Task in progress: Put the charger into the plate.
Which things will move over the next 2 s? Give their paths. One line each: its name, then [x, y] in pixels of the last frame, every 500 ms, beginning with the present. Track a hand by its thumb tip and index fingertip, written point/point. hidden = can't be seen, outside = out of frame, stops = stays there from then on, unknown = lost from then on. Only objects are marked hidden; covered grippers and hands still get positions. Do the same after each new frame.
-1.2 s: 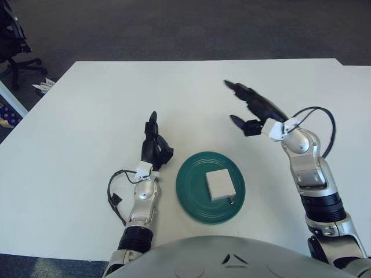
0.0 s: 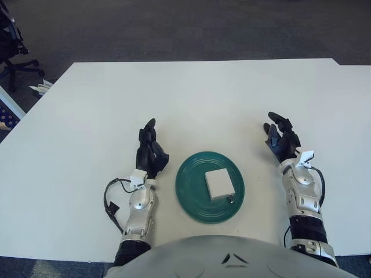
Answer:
left robot hand: [153, 142]/[154, 119] [161, 129]/[160, 120] [164, 129]/[163, 122] [164, 133]/[163, 126] [163, 137]/[162, 130]
right robot hand: [272, 125]/[269, 113] [274, 126]/[271, 112] [271, 127]/[269, 113] [269, 130]/[267, 115] [268, 133]/[265, 117]

